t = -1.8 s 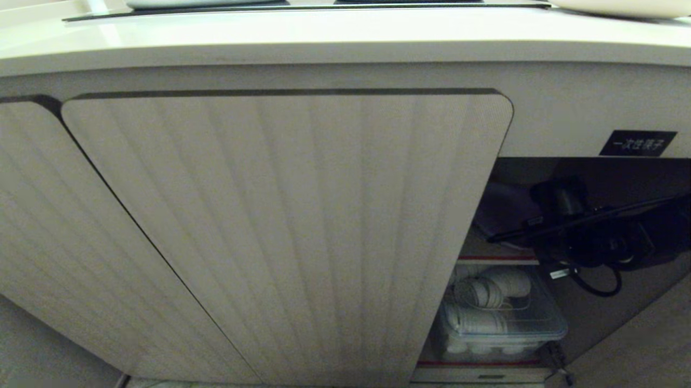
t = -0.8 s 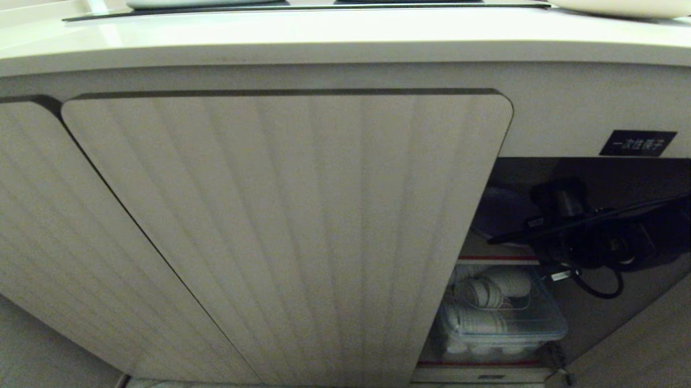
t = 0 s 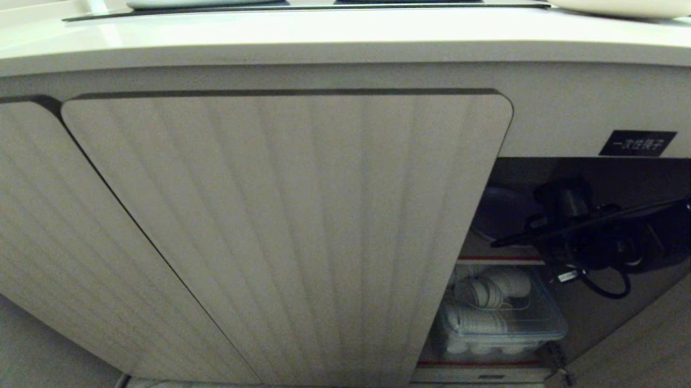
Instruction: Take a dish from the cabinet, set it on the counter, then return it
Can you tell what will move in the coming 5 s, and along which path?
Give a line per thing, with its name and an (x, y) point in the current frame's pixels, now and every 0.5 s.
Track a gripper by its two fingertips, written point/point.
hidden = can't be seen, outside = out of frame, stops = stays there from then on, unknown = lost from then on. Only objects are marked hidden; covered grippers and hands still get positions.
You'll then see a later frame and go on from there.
robot's right gripper: (527, 229)/(555, 273) (530, 235)/(563, 279) (535, 241)/(574, 284) (538, 239)/(585, 276) (542, 238)/(601, 263) (543, 241)/(608, 248) (536, 262)/(598, 249) (549, 277)/(614, 261) (560, 280)/(628, 265) (581, 294)/(654, 281) (589, 289)/(664, 276)

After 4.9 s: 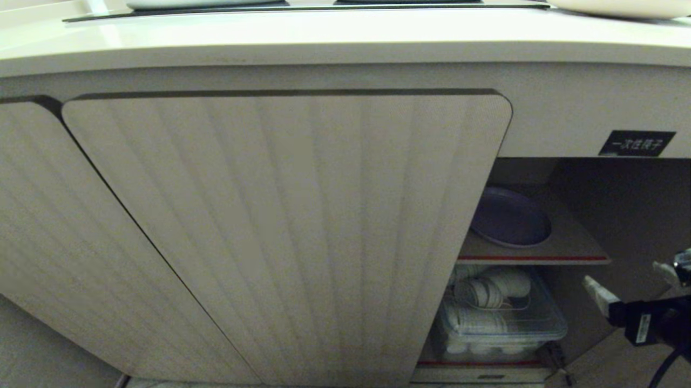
robot's right gripper: (588, 286)/(662, 275) (606, 311)/(681, 287) (603, 333)/(670, 304) (592, 321)/(656, 287) (603, 323)/(673, 290) (628, 317)/outside (679, 324)/outside outside outside outside outside

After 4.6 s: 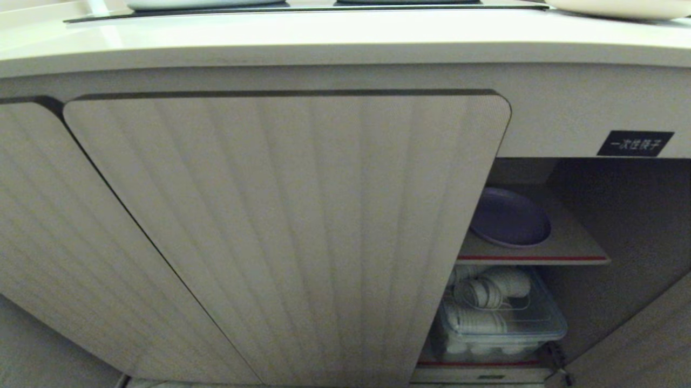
purple plate: (509, 217) (509, 217) (509, 217) (509, 217) (509, 217) (509, 217) (509, 217) (501, 208) (485, 187) (471, 168) (463, 156)
beige cabinet door: (654, 351) (654, 351) (654, 351) (654, 351) (654, 351) (654, 351) (654, 351) (651, 342) (642, 314) (631, 280) (624, 263)

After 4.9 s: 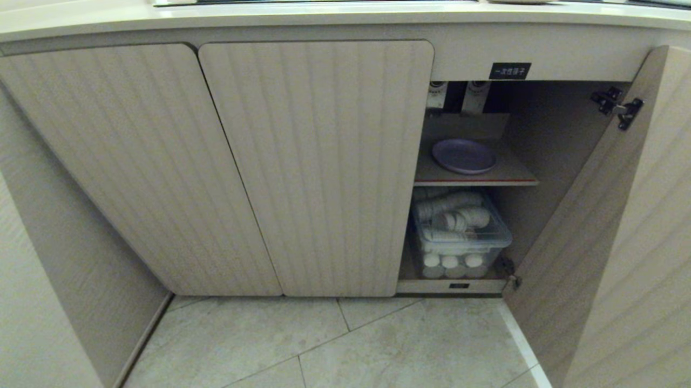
purple plate: (463, 156) (463, 156) (460, 156) (449, 156) (437, 157) (426, 157) (419, 157) stops
beige cabinet door: (624, 263) (624, 263) (622, 262) (615, 257) (609, 253) (603, 250) stops

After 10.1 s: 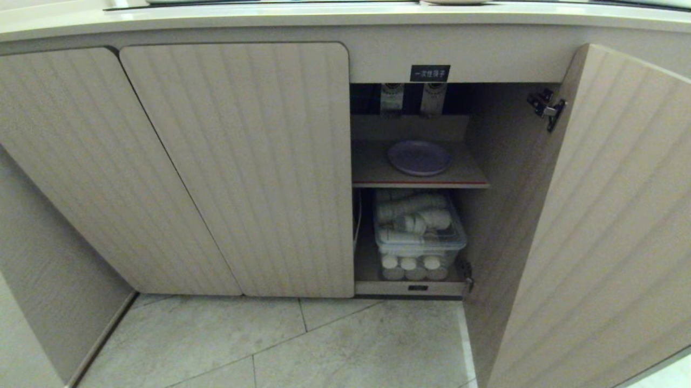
beige cabinet door: (592, 240) (589, 238) (587, 236) (585, 233) (583, 229) (579, 225) (569, 219) (530, 211) (480, 196) (455, 175) (448, 165)
robot's right gripper: outside (689, 295)/outside (676, 303)/(678, 302) (666, 283)/(668, 283) (646, 242)/(648, 241) (642, 224)/(644, 224) (611, 178)/(613, 178) (571, 142)/(573, 142) (521, 113)/(523, 114) (486, 97)/(488, 97) (474, 99)/(476, 99)

